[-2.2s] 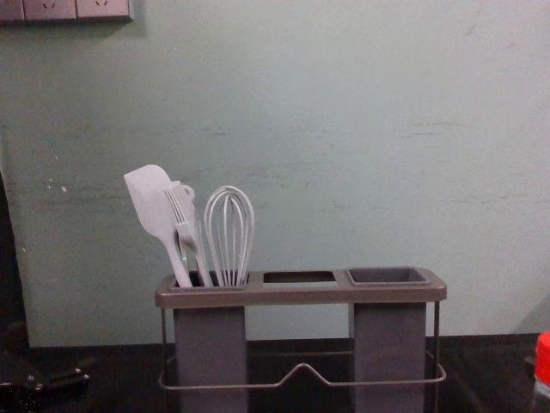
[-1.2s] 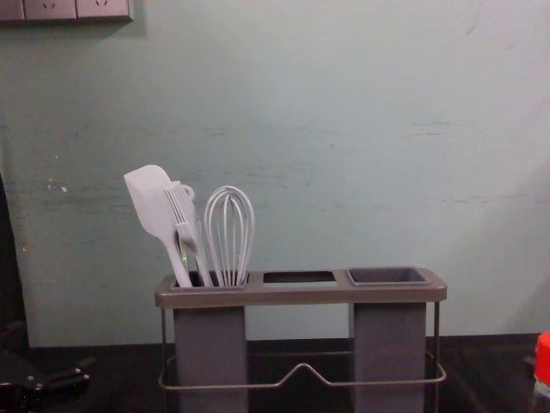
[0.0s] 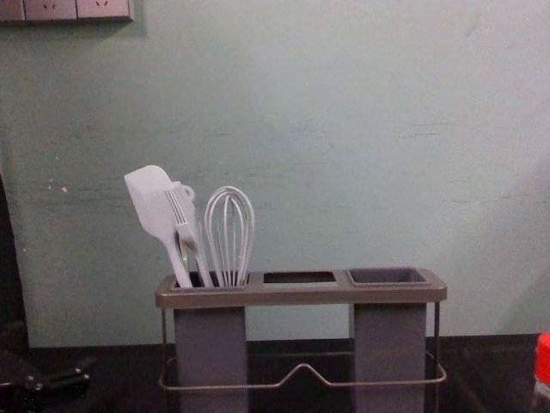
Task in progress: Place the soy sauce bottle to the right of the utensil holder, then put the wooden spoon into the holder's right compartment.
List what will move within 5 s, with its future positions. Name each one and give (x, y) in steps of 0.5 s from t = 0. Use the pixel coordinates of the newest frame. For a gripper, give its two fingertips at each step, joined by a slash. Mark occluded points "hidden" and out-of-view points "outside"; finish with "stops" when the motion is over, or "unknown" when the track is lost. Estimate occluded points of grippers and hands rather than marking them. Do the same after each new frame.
red-capped soy sauce bottle: (545, 384) (545, 384) (545, 384) (545, 384) (545, 384) (545, 384) (545, 384) (544, 385) hidden (541, 348) (523, 346)
right gripper: outside outside outside outside (504, 385)/(548, 375) (503, 385)/(548, 375) (507, 382)/(548, 373) (519, 375)/(548, 370) outside (534, 274)/(548, 271) (510, 272)/(536, 269)

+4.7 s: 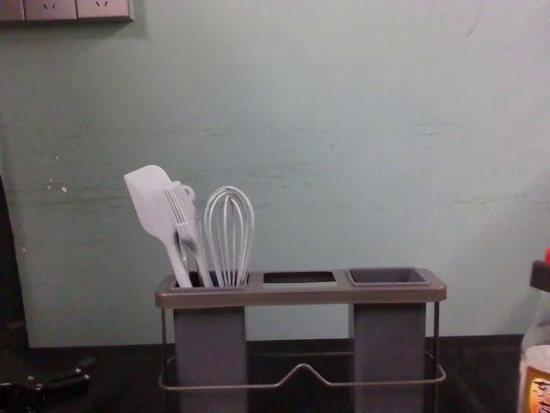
red-capped soy sauce bottle: (541, 348) (511, 344) (486, 345) (478, 347) (474, 347) stops
right gripper: (534, 274)/(548, 271) (494, 271)/(527, 267) (466, 275)/(506, 270) (457, 278)/(497, 273) (453, 280)/(494, 275) (451, 271)/(488, 262) (461, 219)/(529, 196) (448, 338)/(505, 331) (439, 409)/(488, 411) outside outside

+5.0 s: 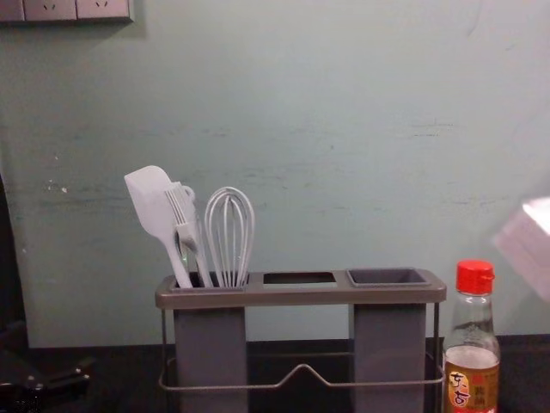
wooden spoon: hidden hidden hidden hidden hidden hidden (375, 401) (433, 351) (480, 270) (486, 281) (484, 281)
right gripper: outside outside outside outside outside outside (368, 411)/(404, 401) (376, 327)/(425, 291) (407, 184)/(473, 168) (413, 200)/(478, 182) (412, 199)/(477, 182)

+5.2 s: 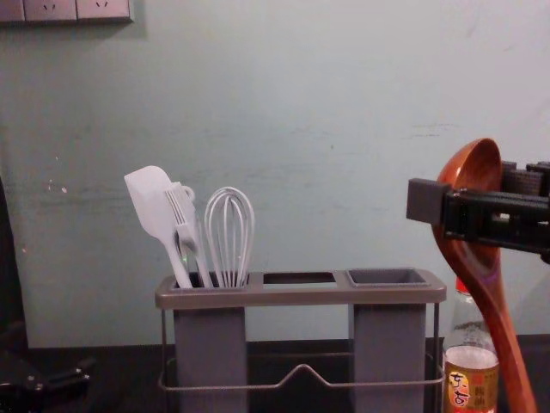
wooden spoon: (484, 281) (467, 244) (443, 156) (418, 108) (399, 110) (382, 139) (371, 199) (376, 227) (380, 247) (378, 260) (360, 262)
right gripper: (412, 199)/(476, 182) (399, 149)/(456, 139) (389, 65)/(437, 62) (370, 27)/(414, 26) (351, 33)/(393, 32) (334, 65)/(377, 62) (326, 126)/(370, 120) (332, 156)/(377, 150) (339, 180)/(384, 174) (344, 198)/(393, 192) (344, 197)/(407, 192)

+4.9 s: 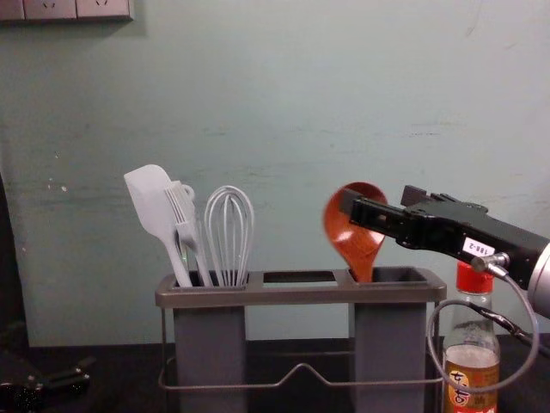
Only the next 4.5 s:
right gripper: (344, 200)/(407, 195) (347, 182)/(411, 179) (359, 172)/(424, 169) (416, 174)/(467, 173) (484, 180)/(518, 180) (521, 207)/(548, 207) (513, 265)/(548, 264) (507, 301)/(548, 299) stops

